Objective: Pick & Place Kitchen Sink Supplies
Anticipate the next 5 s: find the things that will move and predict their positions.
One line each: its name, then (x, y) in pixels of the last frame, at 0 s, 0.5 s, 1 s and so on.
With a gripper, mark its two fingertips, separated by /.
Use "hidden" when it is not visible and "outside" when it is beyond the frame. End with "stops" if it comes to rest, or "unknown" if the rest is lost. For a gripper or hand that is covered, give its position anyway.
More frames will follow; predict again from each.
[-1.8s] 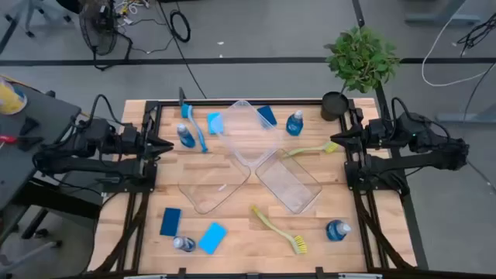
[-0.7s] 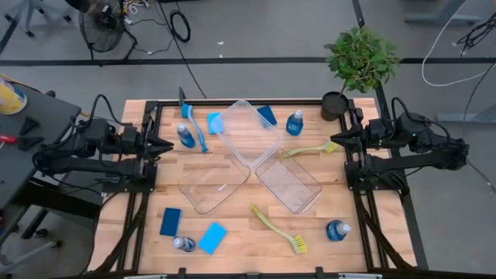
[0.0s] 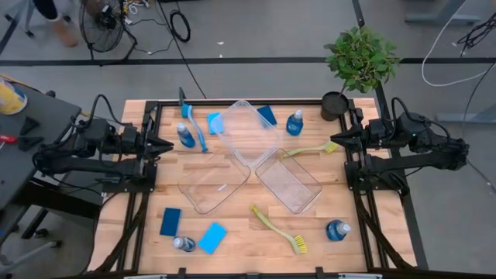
robot's left gripper: (175, 145)/(175, 148) (175, 145)/(175, 148) (175, 145)/(175, 148) (175, 145)/(175, 148) (175, 145)/(175, 148) (175, 145)/(175, 148) (175, 145)/(175, 148) (175, 143)/(175, 146) (175, 140)/(175, 143) (179, 132)/(180, 135) (180, 131)/(180, 134)
robot's right gripper: (329, 139)/(329, 138) (329, 140)/(329, 138) (329, 140)/(329, 138) (329, 140)/(329, 138) (329, 140)/(329, 138) (329, 140)/(329, 138) (329, 139)/(329, 137) (329, 139)/(329, 137) (329, 135)/(329, 133) (330, 121)/(330, 119) (330, 122)/(330, 120)

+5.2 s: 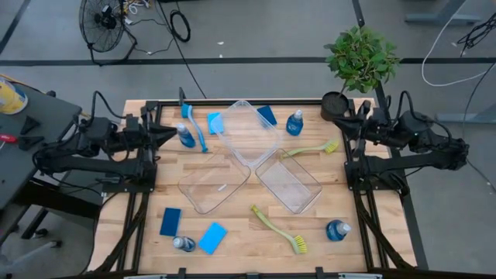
robot's right gripper: (331, 120)/(331, 118) (333, 116)/(334, 114) (343, 103)/(344, 101) (358, 92)/(358, 92) (338, 117)/(339, 114) (329, 136)/(332, 129) (325, 146)/(327, 136) (318, 153)/(320, 144) (316, 151)/(318, 142) (313, 151)/(316, 143) (308, 145)/(311, 137)

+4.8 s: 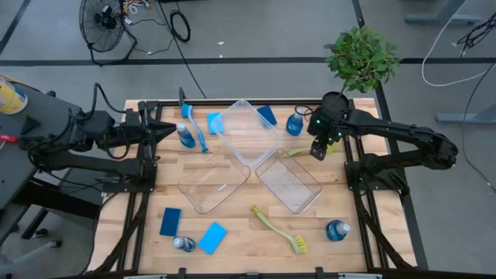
yellow dish brush: (312, 150) (312, 150) (312, 150) (312, 150) (312, 150) (312, 150) (313, 150) (314, 149) (318, 146) (323, 143) (323, 136)
robot's right gripper: (311, 147)/(315, 139) (307, 146)/(309, 137) (306, 150)/(308, 142) (309, 152)/(310, 143) (312, 153)/(313, 144) (313, 153)/(314, 145) (313, 150)/(314, 148) (313, 150)/(314, 148) (316, 145)/(316, 143) (322, 144)/(322, 142) (326, 138)/(327, 136)

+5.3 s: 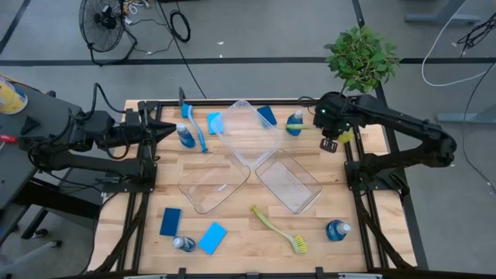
yellow dish brush: (321, 132) (314, 122) (303, 118) (291, 114) (275, 118) (268, 118) (262, 122) (258, 126) (259, 128) stops
robot's right gripper: (323, 134)/(323, 132) (317, 126)/(318, 124) (308, 122)/(309, 120) (294, 120)/(295, 118) (280, 124)/(280, 122) (271, 123)/(272, 121) (262, 126)/(263, 125) (263, 133)/(264, 131) stops

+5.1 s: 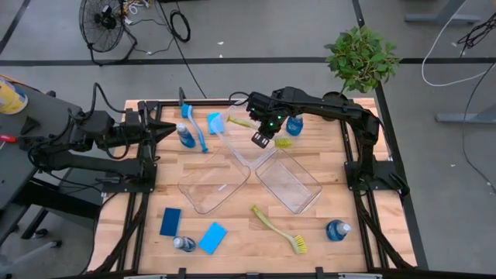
robot's right gripper: (264, 136)/(265, 134) (264, 137)/(266, 133) (263, 137)/(266, 133) (266, 134)/(268, 129) (287, 131)/(289, 126) (300, 127)/(302, 123) (300, 128)/(302, 123) (296, 127)/(297, 122) (299, 117)/(301, 112) (317, 113)/(318, 108) (319, 113)/(320, 107)

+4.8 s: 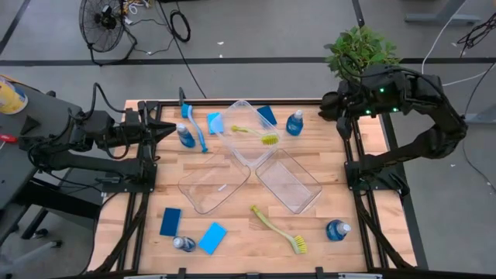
robot's right gripper: (318, 114)/(320, 109) (309, 118)/(310, 113) (300, 134)/(302, 129) (302, 134)/(304, 130) (303, 140)/(306, 137) (301, 144)/(306, 140) (299, 140)/(308, 134) (300, 124)/(309, 118) (296, 119)/(304, 112) stops

